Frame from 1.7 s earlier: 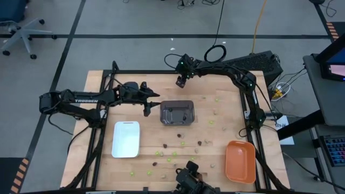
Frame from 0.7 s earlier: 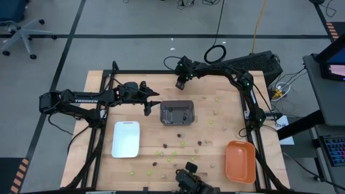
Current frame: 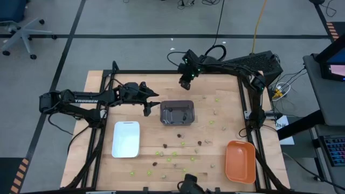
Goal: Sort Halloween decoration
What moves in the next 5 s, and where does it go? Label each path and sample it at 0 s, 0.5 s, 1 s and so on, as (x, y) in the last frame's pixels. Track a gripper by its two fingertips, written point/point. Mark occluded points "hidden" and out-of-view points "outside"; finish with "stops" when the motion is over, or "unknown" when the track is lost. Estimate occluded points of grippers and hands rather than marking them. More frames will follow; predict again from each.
robot's left gripper: (159, 95)/(160, 102) (159, 96)/(160, 103) (159, 95)/(160, 102) (159, 95)/(160, 102) (159, 95)/(160, 102) (156, 94)/(158, 101) (146, 95)/(149, 102) (145, 94)/(147, 100) (143, 94)/(146, 100) (133, 96)/(137, 102) (131, 99)/(136, 103)
robot's right gripper: (179, 82)/(179, 81) (181, 102)/(181, 100) (172, 113)/(172, 111) (174, 117)/(173, 116) (174, 118)/(173, 116) (175, 120)/(174, 118) (176, 114)/(177, 112) (176, 115)/(178, 108) (175, 121)/(176, 114) (175, 126)/(175, 119) (175, 126)/(175, 119)

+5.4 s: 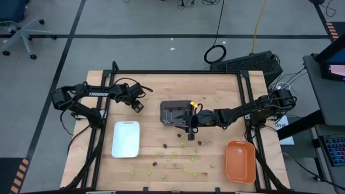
robot's left gripper: (131, 100)/(136, 104) (134, 104)/(134, 104) (136, 105)/(136, 106) (139, 107)/(139, 108) (142, 111)/(142, 111) (143, 113)/(143, 113) (134, 124)/(134, 124) (128, 134)/(128, 134) (126, 138)/(126, 138) (130, 128)/(130, 131) (134, 120)/(135, 124)
robot's right gripper: (175, 126)/(175, 119) (175, 126)/(175, 119) (175, 126)/(175, 119) (175, 127)/(175, 120) (175, 127)/(175, 120) (175, 127)/(175, 120) (176, 128)/(176, 121) (177, 128)/(177, 121) (179, 131)/(179, 124) (192, 122)/(193, 115) (203, 111)/(206, 105)

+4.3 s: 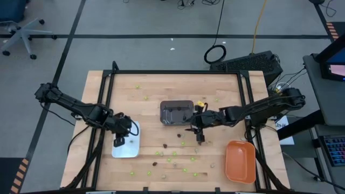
robot's left gripper: (128, 133)/(128, 135) (132, 123)/(133, 127) (139, 116)/(140, 120) (142, 116)/(143, 119) (143, 117)/(144, 120) (143, 117)/(144, 120) (143, 117)/(144, 120) (143, 117)/(144, 120) (144, 116)/(145, 120) (146, 115)/(147, 118) (147, 115)/(148, 118)
robot's right gripper: (185, 129)/(185, 122) (198, 114)/(200, 108) (208, 111)/(212, 107) (214, 113)/(219, 110) (213, 112)/(219, 108) (214, 114)/(217, 112) (213, 115)/(213, 115) (201, 119)/(201, 119) (197, 123)/(197, 123) (193, 123)/(193, 123) (190, 128)/(190, 128)

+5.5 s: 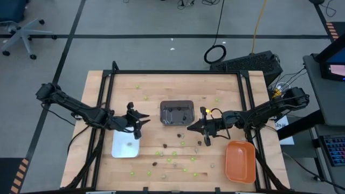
robot's left gripper: (150, 116)/(151, 120) (155, 119)/(155, 123) (155, 118)/(156, 122) (158, 122)/(158, 126) (164, 129)/(164, 134) (164, 128)/(164, 136) (164, 130)/(164, 138) (164, 137)/(164, 138) stops
robot's right gripper: (187, 129)/(187, 129) (187, 128)/(187, 128) (188, 125)/(188, 125) (186, 129)/(186, 129) (172, 133)/(172, 133) (159, 134)/(159, 134) stops

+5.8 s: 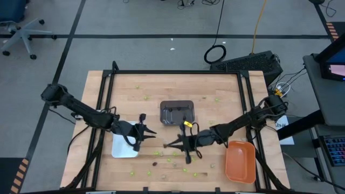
small gray skull: (153, 135) (148, 132) (147, 130) hidden hidden hidden hidden hidden hidden hidden hidden
robot's left gripper: (156, 134)/(156, 136) (150, 131)/(149, 133) (149, 130)/(148, 132) (135, 134)/(135, 136) (129, 134)/(129, 137) (131, 129)/(131, 135) (139, 126)/(140, 132) (148, 129)/(149, 135) (155, 132)/(155, 139) stops
robot's right gripper: (167, 146)/(167, 146) (170, 151)/(170, 151) (170, 152)/(170, 152) (170, 152)/(170, 152) (172, 152)/(172, 152) (180, 153)/(180, 152) (193, 147)/(193, 144) (200, 145)/(200, 140) (199, 147)/(200, 139) (200, 144)/(200, 142) (198, 144)/(198, 142)

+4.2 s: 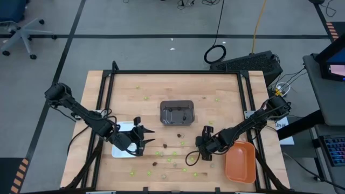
small dark brown skull: hidden hidden hidden (190, 141) (180, 140) (176, 134) (176, 135) (175, 137) (174, 134) (171, 121) hidden
robot's right gripper: (200, 146)/(200, 140) (200, 144)/(200, 142) (198, 144)/(198, 142) (191, 143)/(191, 141) (180, 140)/(179, 138) (177, 135)/(177, 133) (177, 135)/(177, 133) (176, 137)/(176, 135) (175, 139)/(175, 137) (173, 116)/(174, 114) (177, 111)/(178, 109)

